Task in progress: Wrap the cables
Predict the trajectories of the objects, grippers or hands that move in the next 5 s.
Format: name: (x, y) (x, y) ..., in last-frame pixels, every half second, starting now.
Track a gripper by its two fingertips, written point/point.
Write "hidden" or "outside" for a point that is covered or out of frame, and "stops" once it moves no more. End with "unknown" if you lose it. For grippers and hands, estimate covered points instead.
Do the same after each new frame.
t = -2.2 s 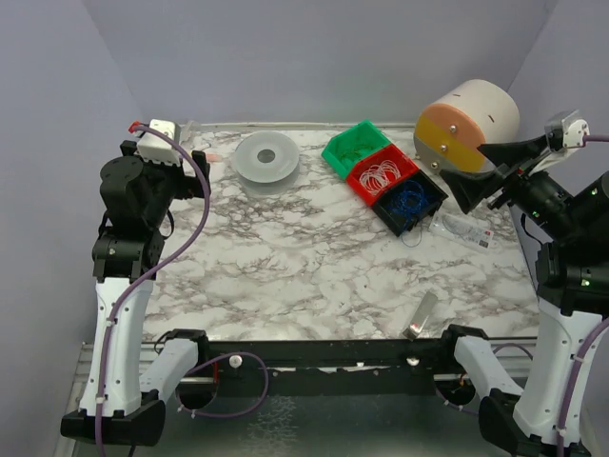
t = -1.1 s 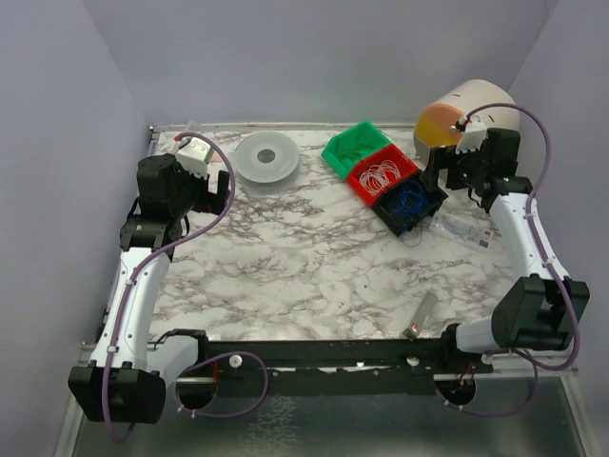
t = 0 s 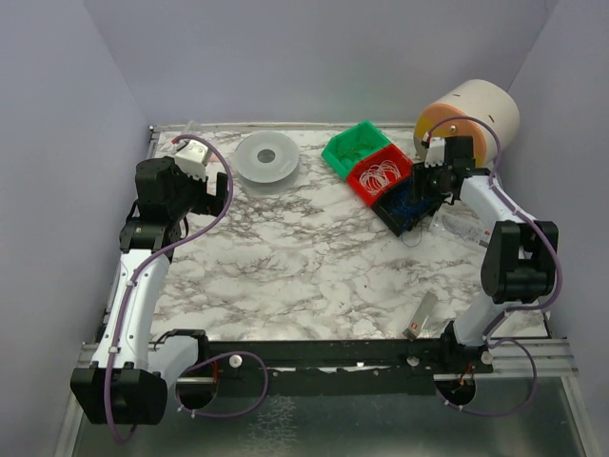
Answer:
long thin blue cable: (410, 205) (410, 205) (404, 194) (399, 192) (396, 200) (392, 205) (385, 199) (357, 194) (333, 206) (314, 216) (312, 217)
robot's left gripper: (194, 183)/(228, 193) (195, 183)/(229, 193) (194, 174)/(229, 185) (210, 101)/(244, 126) (315, 145)/(336, 168) (342, 177)/(355, 204) (324, 165)/(324, 165) (132, 93)/(132, 93) (98, 125)/(98, 125) (93, 132)/(93, 132) (130, 154)/(130, 154)
robot's right gripper: (410, 197)/(425, 194) (415, 195)/(415, 195) (400, 121)/(400, 121) (357, 135)/(357, 135) (350, 181)/(350, 181) (347, 191)/(347, 191) (344, 208)/(354, 180) (372, 175)/(398, 155) (362, 193)/(384, 176) (359, 206)/(379, 187) (386, 212)/(409, 193)

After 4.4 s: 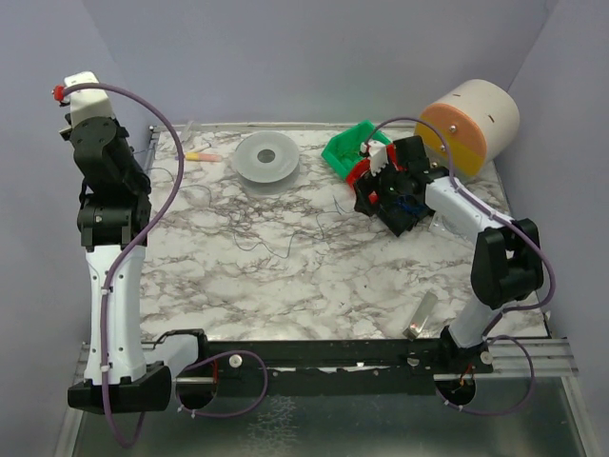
long thin blue cable: (314, 215) (312, 217) (310, 219) (309, 215) (310, 211) (310, 232) (310, 251) stops
coiled blue cable: (412, 202) hidden hidden hidden (412, 202) (412, 202) (412, 202) (412, 202) (412, 201) (409, 189) (403, 173)
green bin: (356, 149) (356, 149) (356, 149) (356, 149) (356, 149) (356, 149) (356, 149) (356, 149) (356, 149) (349, 143) (340, 133)
red bin with white cable: (382, 174) (382, 174) (382, 174) (382, 174) (382, 174) (382, 174) (382, 174) (382, 174) (382, 174) (376, 166) (368, 153)
black bin: (409, 203) (409, 203) (409, 203) (409, 203) (409, 203) (409, 203) (409, 203) (409, 203) (409, 203) (406, 192) (402, 175)
robot's left gripper: (86, 130)/(86, 130) (125, 151)/(125, 151) (138, 157)/(138, 157) (141, 158)/(141, 158) (140, 156)/(140, 156) (144, 159)/(144, 159) (152, 173)/(153, 173) (160, 174)/(175, 175) (165, 181)/(180, 182) (167, 183)/(182, 184) (167, 185)/(186, 186)
robot's right gripper: (356, 208)/(376, 190) (382, 213)/(405, 193) (394, 210)/(405, 202) (409, 187)/(409, 187) (484, 136)/(484, 136) (478, 218)/(478, 218) (476, 252)/(495, 240) (439, 220)/(464, 206) (417, 217)/(439, 209) (419, 216)/(439, 208) (417, 189)/(438, 181)

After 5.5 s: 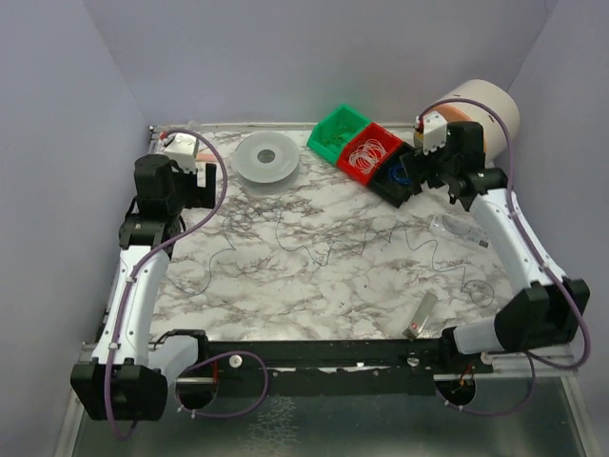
grey spool: (266, 163) (266, 163) (267, 163) (267, 163) (274, 161) (283, 157) (292, 154) (291, 153) (289, 152) (291, 151) (294, 149)
robot's left gripper: (174, 180)/(211, 186) (194, 163)/(228, 171) (229, 174)/(255, 168) (243, 170)/(261, 161) (248, 161)/(250, 159) (249, 148)/(250, 147) (287, 153)/(287, 153) (266, 138)/(284, 151) (254, 131)/(280, 150) (157, 189)/(195, 198) (113, 256)/(151, 263)
robot's right gripper: (410, 180)/(441, 164) (374, 209)/(396, 184) (375, 211)/(398, 186) (379, 212)/(401, 188) (380, 213)/(402, 189) (381, 213)/(403, 189) (381, 216)/(403, 191) (381, 217)/(402, 192) (380, 217)/(402, 193) (374, 217)/(394, 192) (369, 219)/(388, 193)

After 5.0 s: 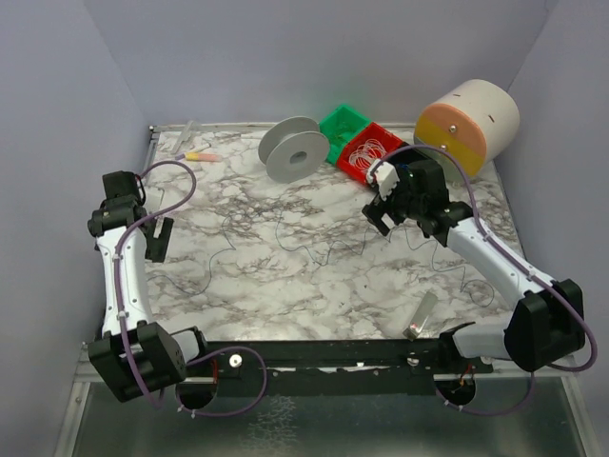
long thin blue cable: (314, 254) (314, 254) (314, 254) (314, 254) (314, 254) (314, 254) (314, 254) (324, 249) (340, 241) (350, 241) (356, 245)
robot's left gripper: (114, 253)/(152, 261) (108, 299)/(139, 301) (120, 302)/(135, 302) (124, 300)/(130, 300) (117, 298)/(131, 298) (122, 302)/(131, 302) (125, 303)/(126, 303) (142, 252)/(142, 252) (252, 163)/(252, 163) (322, 188)/(322, 188) (335, 200)/(335, 200)
robot's right gripper: (369, 219)/(388, 193) (367, 218)/(386, 192) (365, 220)/(384, 193) (364, 221)/(382, 194) (364, 221)/(382, 194) (364, 221)/(382, 194) (364, 221)/(382, 194) (363, 224)/(381, 197) (341, 212)/(347, 176) (325, 216)/(330, 183) (327, 219)/(332, 187)

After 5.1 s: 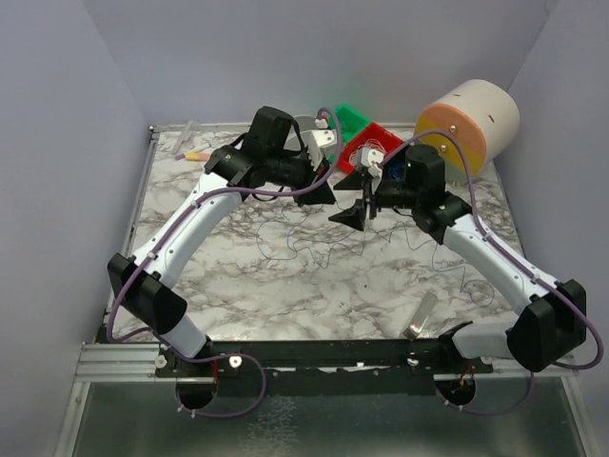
long thin blue cable: (358, 246) (358, 246) (359, 246) (359, 246) (360, 246) (360, 245) (360, 245) (359, 245) (359, 246) (360, 262) (362, 265)
robot's left gripper: (336, 201)/(336, 201) (335, 200)/(335, 200) (335, 202)/(335, 202) (335, 202)/(335, 202) (327, 182)/(341, 208) (326, 174)/(344, 201) (326, 182)/(342, 209) (333, 183)/(341, 202) (340, 195)/(340, 195) (327, 185)/(336, 202) (355, 248)/(356, 279)
robot's right gripper: (328, 217)/(332, 190) (332, 220)/(333, 202) (333, 213)/(334, 206) (334, 205)/(334, 205) (339, 198)/(339, 198) (343, 191)/(343, 191) (346, 187)/(346, 187) (350, 190)/(350, 190) (351, 191)/(351, 191) (354, 192)/(354, 190) (403, 187)/(421, 172)

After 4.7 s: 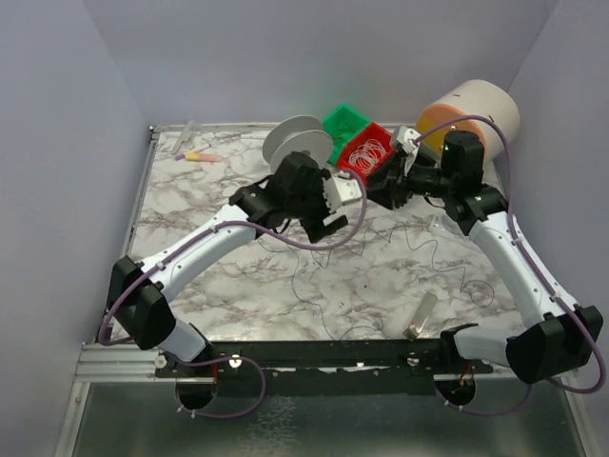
long thin blue cable: (362, 266) (362, 264) (362, 264) (362, 264) (362, 264) (362, 264) (362, 264) (365, 264) (370, 258) (372, 250) (372, 248)
robot's left gripper: (325, 203)/(335, 232) (372, 263)/(367, 291) (380, 295)/(373, 315) (383, 311)/(376, 323) (386, 313)/(377, 324) (379, 323)/(373, 329) (383, 324)/(377, 330) (378, 327)/(378, 327) (372, 263)/(372, 263) (363, 203)/(363, 203) (368, 199)/(368, 199)
robot's right gripper: (361, 193)/(366, 179) (442, 179)/(466, 170) (449, 182)/(475, 175) (454, 185)/(479, 179) (457, 185)/(481, 180) (457, 185)/(481, 180) (455, 186)/(479, 180) (455, 186)/(479, 180) (440, 186)/(462, 177) (399, 177)/(407, 170) (371, 191)/(376, 183)

